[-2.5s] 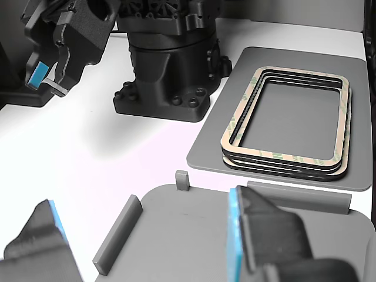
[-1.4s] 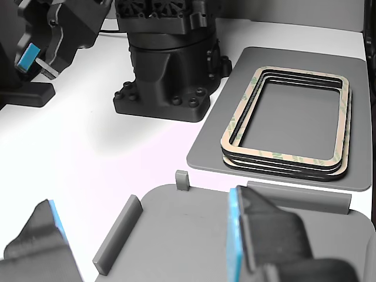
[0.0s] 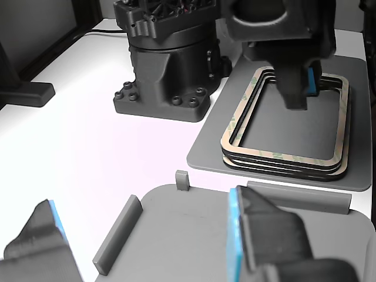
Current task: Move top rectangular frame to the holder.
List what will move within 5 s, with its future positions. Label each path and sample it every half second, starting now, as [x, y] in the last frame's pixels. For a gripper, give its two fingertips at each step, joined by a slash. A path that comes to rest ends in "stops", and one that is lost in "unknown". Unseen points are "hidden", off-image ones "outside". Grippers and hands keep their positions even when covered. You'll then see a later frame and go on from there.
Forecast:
rectangular frame with tan adhesive backing: [290, 113] [290, 113] [290, 113] [290, 113] [290, 113] [290, 113] [289, 113] [290, 112] [292, 108] [295, 103] [306, 90]
left gripper: [313, 95]/[297, 109] [315, 120]/[302, 135] [317, 144]/[306, 161] [316, 149]/[306, 165] [314, 148]/[304, 164] [311, 150]/[302, 165] [308, 154]/[301, 166] [305, 156]/[299, 166] [304, 151]/[299, 161] [303, 146]/[298, 155] [306, 128]/[297, 135]

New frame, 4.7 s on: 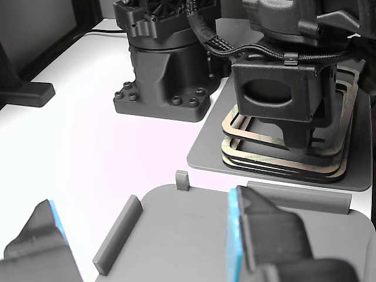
rectangular frame with tan adhesive backing: [295, 102] [314, 83] [293, 131] [273, 178] [258, 206] [245, 227] [238, 237] [235, 244] [236, 245] stops
left gripper: [303, 144]/[297, 153] [308, 118]/[297, 124] [228, 155]/[231, 160] [149, 192]/[164, 196] [119, 215]/[136, 219] [101, 234]/[117, 239] [95, 242]/[111, 248] [93, 248]/[109, 254] [97, 250]/[112, 255] [100, 252]/[115, 256] [102, 254]/[117, 257]

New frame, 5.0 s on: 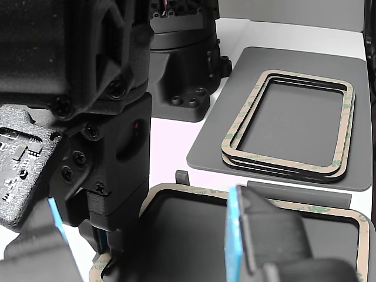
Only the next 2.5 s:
left gripper: [102, 254]/[117, 257] [103, 255]/[119, 259] [73, 197]/[94, 203] [44, 139]/[70, 148] [15, 80]/[45, 92] [38, 90]/[67, 102]

